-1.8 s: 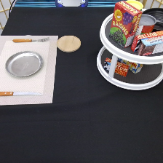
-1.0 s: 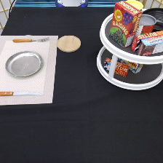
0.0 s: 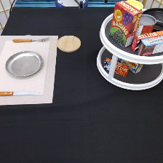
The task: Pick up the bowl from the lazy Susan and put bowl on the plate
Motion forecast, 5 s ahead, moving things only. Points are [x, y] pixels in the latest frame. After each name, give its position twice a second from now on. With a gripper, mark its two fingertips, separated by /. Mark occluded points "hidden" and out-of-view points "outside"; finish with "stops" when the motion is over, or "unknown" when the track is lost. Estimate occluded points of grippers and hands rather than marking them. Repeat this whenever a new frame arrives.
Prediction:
black bowl: [157, 20] [157, 20] [157, 20] [157, 20] [157, 20] [157, 20] [155, 18] [151, 16] [146, 15] stops
red raisins box: [125, 24] [125, 24] [125, 24] [125, 24] [125, 24] [125, 24] [129, 27] [137, 31] [147, 32] stops
green parmesan canister: [132, 16] [132, 16] [132, 16] [132, 16] [132, 16] [131, 16] [131, 18] [132, 22] [135, 25] stops
red tin can: [145, 26] [145, 26] [145, 26] [145, 26] [145, 26] [144, 27] [148, 27] [152, 26] hidden hidden hidden
red butter box: [148, 41] [148, 41] [148, 41] [148, 41] [148, 41] [148, 41] [153, 41] [160, 39] [162, 36] stops
chocolate pudding box: [153, 46] [153, 46] [153, 46] [153, 46] [153, 46] [153, 46] [158, 45] [162, 43] hidden hidden hidden
butter box with cow picture: [116, 67] [116, 67] [116, 67] [116, 67] [116, 67] [116, 67] [121, 70] [129, 73] [137, 73] stops
yellow and blue can: hidden hidden hidden hidden hidden hidden hidden [113, 48] [110, 51] stops
gripper: [83, 7]/[103, 3] [89, 10]/[109, 2] [94, 16]/[112, 5] [95, 23]/[112, 13] [95, 28]/[111, 19] [94, 31]/[110, 23] [92, 35]/[109, 27] [92, 41]/[110, 34] [94, 47]/[112, 39] [93, 35]/[111, 24] [97, 23]/[115, 11]

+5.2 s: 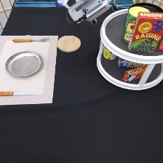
black bowl: [146, 15] [146, 15] [146, 15] [142, 15] [135, 16] [129, 18] [127, 20] stops
red raisins box: [147, 32] [147, 32] [148, 33] [154, 32] [161, 31] [162, 28] [162, 26] stops
green parmesan canister: [135, 25] [135, 25] [136, 26] [139, 27] [146, 29] [152, 29] [154, 28] stops
red tin can: hidden hidden hidden hidden [159, 20] [158, 19] [157, 18] stops
butter box with cow picture: [137, 73] [137, 73] [137, 73] [143, 73] [151, 70] [155, 67] [156, 64] stops
blue and yellow box: [133, 61] [133, 61] [133, 61] [134, 61] [135, 60] [136, 60] stops
yellow and blue can: [110, 51] [110, 51] [110, 52] [110, 55] [113, 61] [118, 67] [121, 69] [123, 70] stops
gripper: [96, 22]/[113, 11] [97, 26]/[113, 16] [98, 30]/[113, 21] [97, 34]/[113, 25] [98, 42]/[115, 33] [101, 50]/[118, 40] [103, 54]/[121, 44] [99, 44]/[117, 31] [95, 26]/[113, 11] [98, 17]/[116, 2] [102, 19]/[120, 6]

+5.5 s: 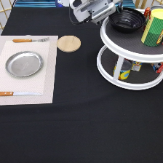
black bowl: [127, 20] [128, 20] [129, 15] [126, 8] [104, 1] [79, 2] [59, 4] [43, 12] [29, 24] [18, 33] [15, 42]
gripper: [100, 22]/[118, 12] [105, 20]/[116, 14] [111, 18]/[111, 18] [107, 11]/[107, 11] [87, 4]/[87, 4] [62, 5]/[62, 5] [43, 6]/[43, 6] [32, 7]/[32, 7] [24, 17]/[25, 17] [19, 25]/[19, 25] [19, 34]/[19, 34]

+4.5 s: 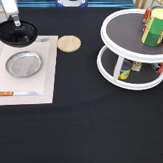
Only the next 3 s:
black bowl: [18, 33] [15, 42] [17, 48] [20, 54] [22, 60] stops
gripper: [19, 25]/[19, 25] [19, 34]/[19, 34] [23, 46]/[23, 46] [25, 50]/[25, 51] [26, 50]/[26, 52] [27, 38]/[26, 46] unknown

